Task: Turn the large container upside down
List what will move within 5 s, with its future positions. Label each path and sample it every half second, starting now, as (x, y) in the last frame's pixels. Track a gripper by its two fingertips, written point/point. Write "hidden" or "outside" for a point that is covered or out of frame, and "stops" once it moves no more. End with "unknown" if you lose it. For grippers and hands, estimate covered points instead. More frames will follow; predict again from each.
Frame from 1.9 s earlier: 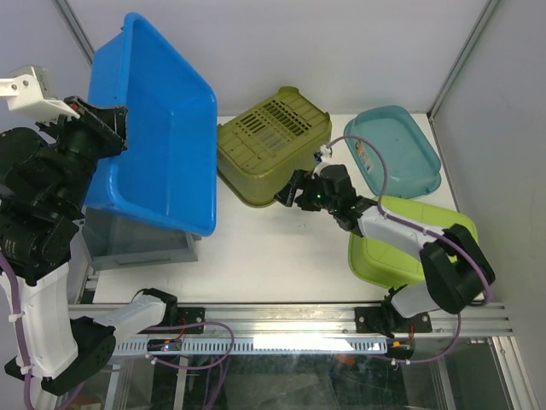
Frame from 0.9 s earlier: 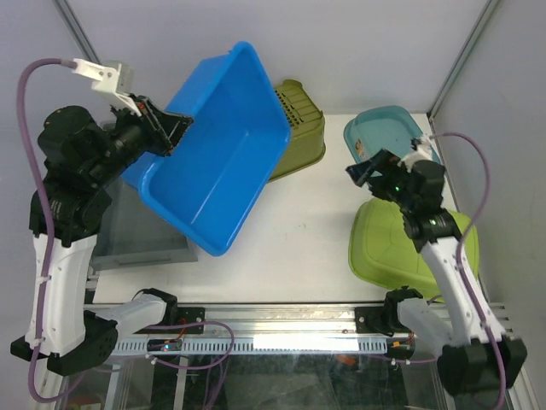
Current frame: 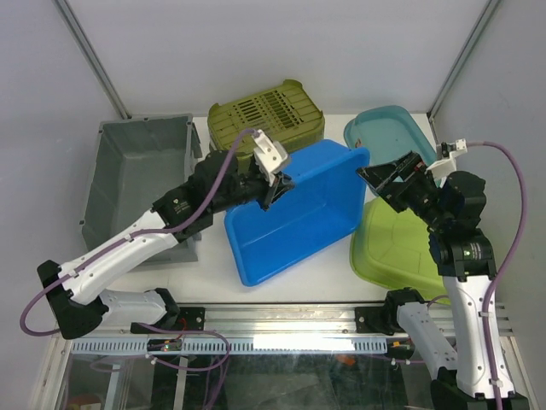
blue plastic tub: (297, 208) (303, 206) (310, 206) (304, 210) (279, 213) (281, 219) (279, 227) (278, 229) (278, 229) (279, 229) (283, 229)
robot's left gripper: (293, 180)/(294, 182) (303, 187)/(304, 189) (316, 203)/(317, 205) (310, 178)/(331, 214) (273, 152)/(299, 191) (280, 162)/(304, 199) (281, 167)/(307, 199) (246, 171)/(277, 173) (228, 212)/(257, 207) (243, 209)/(270, 204) (251, 208)/(277, 205)
robot's right gripper: (358, 169)/(372, 183) (353, 166)/(355, 186) (324, 184)/(325, 188) (318, 185)/(318, 189) (295, 195)/(294, 197) (307, 221)/(310, 225) (309, 241)/(326, 250) (326, 231)/(349, 238) (345, 218)/(371, 227) (352, 240)/(375, 254) (353, 243)/(376, 259)

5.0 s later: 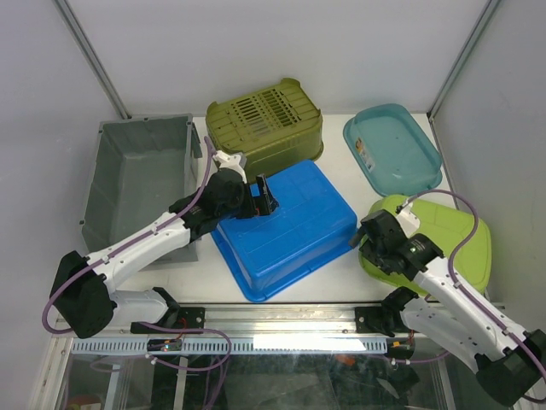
blue plastic tub: (283, 229) (283, 234) (282, 236) (282, 240) (284, 241) (287, 237) (296, 233) (301, 230) stops
olive slotted basket: (264, 132) (264, 132) (264, 132) (264, 132) (264, 131) (260, 131) (260, 131) (260, 131) (260, 131) (260, 131) (277, 127)
teal translucent tub: (393, 149) (393, 144) (393, 144) (394, 142) (405, 142) stops
lime green tub: (425, 246) (424, 245) (423, 243) (422, 240) stops
robot's left gripper: (251, 208)/(278, 205) (249, 217)/(275, 214) (235, 193)/(263, 189) (229, 215)/(255, 210) (230, 227)/(253, 221) (239, 229)/(261, 223) (243, 200)/(270, 196) (172, 168)/(203, 158) (178, 149)/(207, 138) (202, 129)/(226, 116) (220, 118)/(242, 106)
robot's right gripper: (353, 242)/(376, 259) (370, 214)/(389, 233) (357, 228)/(379, 245) (354, 241)/(374, 260) (347, 222)/(365, 242) (351, 191)/(370, 209) (366, 193)/(387, 211) (362, 193)/(383, 210) (346, 194)/(367, 208) (350, 190)/(373, 204) (357, 190)/(380, 204)

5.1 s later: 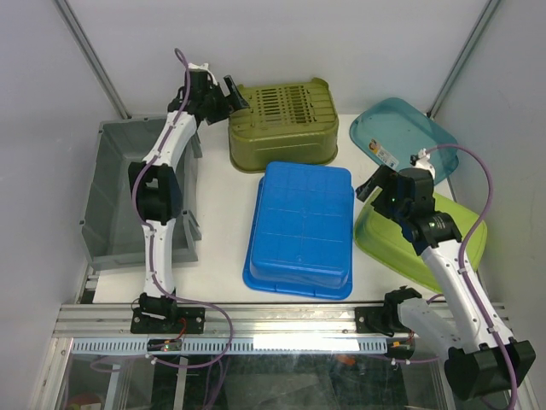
olive slotted basket: (283, 126) (302, 125) stops
large grey bin: (142, 190) (142, 190) (142, 190) (144, 189) (147, 189) (164, 183) (188, 173) (189, 171) (184, 174) stops
robot's left gripper: (228, 117)/(249, 105) (250, 122)/(268, 113) (230, 103)/(254, 95) (178, 149)/(209, 142) (192, 182)/(198, 181) (205, 155)/(207, 154) (198, 139)/(200, 137) (179, 140)/(180, 138) (161, 160)/(163, 145) (137, 164)/(152, 143) (136, 164)/(165, 149)
robot's right gripper: (359, 189)/(383, 204) (366, 187)/(389, 203) (370, 186)/(393, 202) (366, 188)/(388, 204) (365, 188)/(387, 204) (365, 188)/(387, 204) (364, 191)/(385, 207) (363, 191)/(384, 208) (363, 191)/(384, 208) (360, 190)/(381, 207) (356, 191)/(376, 207)

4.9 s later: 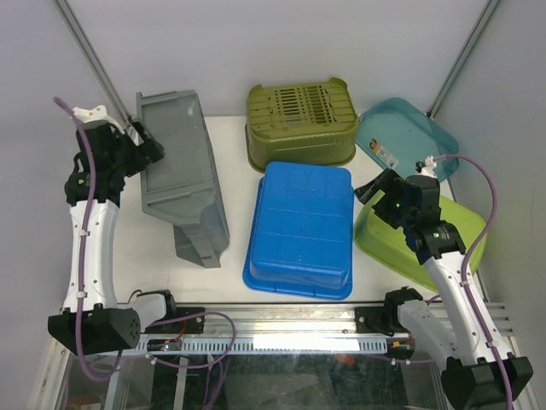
large grey bin: (183, 176) (182, 176) (176, 173) (166, 168) (154, 163) (154, 163) (154, 163) (154, 163) (154, 163) (161, 163) (173, 167)
robot's left gripper: (132, 163)/(160, 147) (138, 159)/(143, 156) (135, 159)/(137, 158) (113, 166)/(115, 165) (108, 170)/(110, 168) (108, 169)/(110, 168) (109, 169)/(110, 167) (109, 170)/(111, 168) (108, 171)/(110, 169) (116, 169)/(117, 168) (118, 166)/(120, 164)
robot's right gripper: (356, 191)/(377, 207) (355, 191)/(375, 208) (354, 191)/(373, 207) (352, 191)/(371, 208) (293, 204)/(306, 201) (225, 240)/(230, 220) (210, 237)/(211, 219) (210, 233)/(212, 213) (202, 222)/(204, 202) (201, 220)/(201, 220) (186, 226)/(186, 226)

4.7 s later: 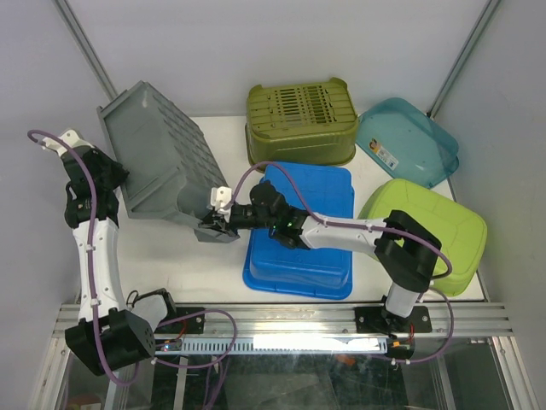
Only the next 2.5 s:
large grey bin: (166, 163) (179, 170) (192, 176) stops
robot's left gripper: (119, 168)/(121, 166) (115, 171)/(124, 164) (105, 176)/(132, 155) (103, 159)/(131, 139) (184, 165)/(210, 158) (212, 171)/(242, 166)
robot's right gripper: (198, 225)/(198, 224) (175, 229)/(175, 229) (176, 238)/(176, 238) (177, 225)/(195, 196) (309, 167)/(341, 167) (373, 177)/(405, 192)

